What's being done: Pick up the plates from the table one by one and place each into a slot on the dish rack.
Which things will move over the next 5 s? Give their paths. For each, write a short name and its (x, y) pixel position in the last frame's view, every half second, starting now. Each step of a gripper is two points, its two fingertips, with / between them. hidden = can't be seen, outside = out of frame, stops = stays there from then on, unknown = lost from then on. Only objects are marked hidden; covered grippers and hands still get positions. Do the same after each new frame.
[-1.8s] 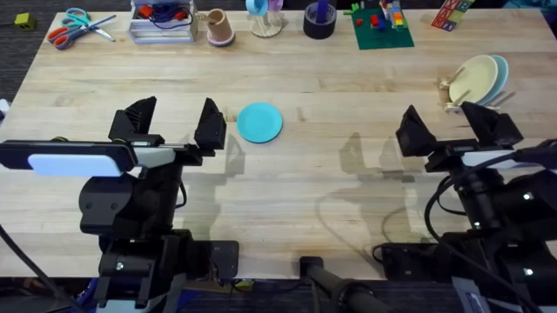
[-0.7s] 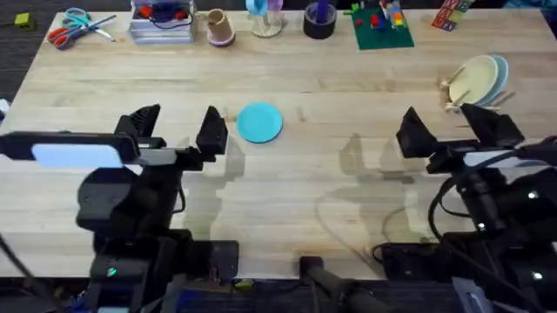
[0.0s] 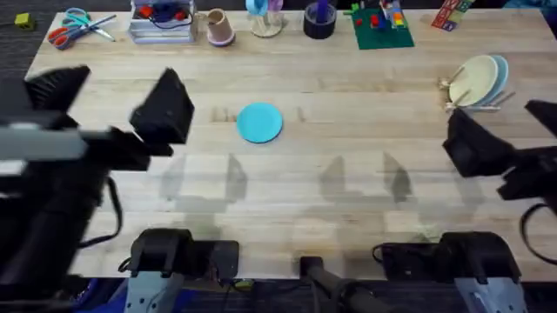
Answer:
robot's left gripper: (87, 68)/(163, 69) (54, 21)/(143, 22) (86, 37)/(162, 38) (102, 44)/(173, 44) (138, 45)/(139, 45) (149, 52)/(150, 52) (200, 58)/(201, 58) (205, 62)/(205, 62) (218, 83)/(218, 83) (232, 92)/(232, 92) (237, 104)/(237, 104)
robot's right gripper: (461, 111)/(529, 105) (498, 66)/outside (488, 47)/outside (478, 48)/(549, 44) stops

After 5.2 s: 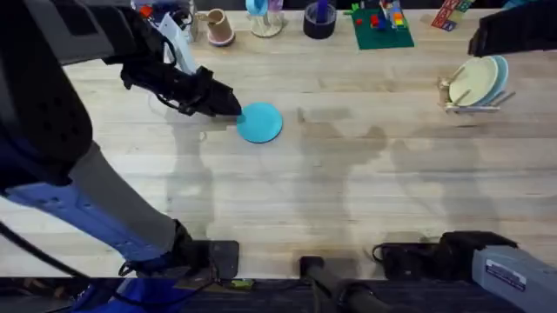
robot's left gripper: (238, 109)/(238, 109) (248, 120)/(248, 120) stops
robot's right gripper: (478, 47)/(549, 43) (478, 48)/(549, 44) (477, 53)/(548, 50) (429, 50)/(480, 63) (345, 58)/(386, 65) (302, 89)/(339, 93) (277, 103)/(313, 104) (266, 102)/(302, 105) (260, 109)/(293, 113) (258, 109)/(290, 114) (258, 110)/(289, 115)

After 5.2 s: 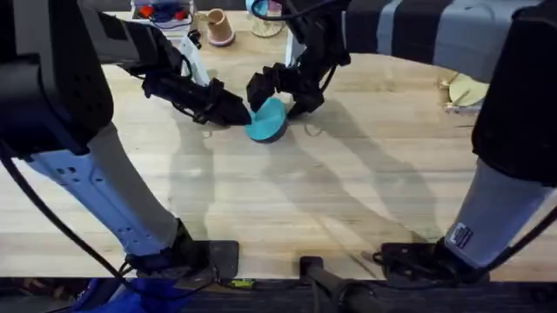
turquoise plate: (265, 118) (264, 118) (264, 118) (263, 118) (278, 105) (329, 79) (416, 54) (499, 41) (549, 46) (555, 50) (555, 53)
robot's left gripper: (248, 120)/(248, 120) (248, 120)/(248, 120) (248, 119)/(249, 119) (247, 116)/(247, 116) (236, 85)/(236, 85) (217, 88)/(217, 88) (193, 99)/(193, 99) (190, 98)/(190, 98) (166, 96)/(213, 102) stops
robot's right gripper: (257, 109)/(288, 114) (272, 112)/(276, 112) (272, 113)/(275, 113) (271, 111)/(272, 112) (276, 98)/(276, 98) (329, 67)/(329, 67) (423, 47)/(423, 47) (518, 27)/(518, 27) outside outside outside

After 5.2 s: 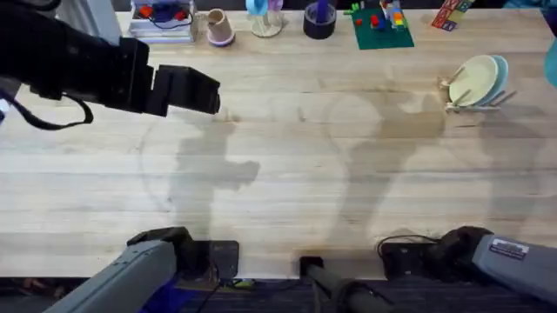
turquoise plate: (555, 54) (555, 56) (555, 55) (547, 55) (541, 58) (535, 60) (530, 57) (529, 57) (516, 67) (512, 69) (511, 69)
robot's right gripper: outside outside outside outside outside (554, 52)/(554, 52) (547, 49)/(547, 49) (543, 50)/(543, 50) (527, 60)/(527, 60) stops

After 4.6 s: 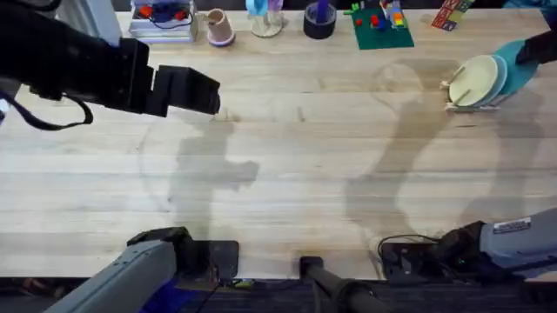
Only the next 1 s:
turquoise plate: (512, 69) (511, 70) (501, 76)

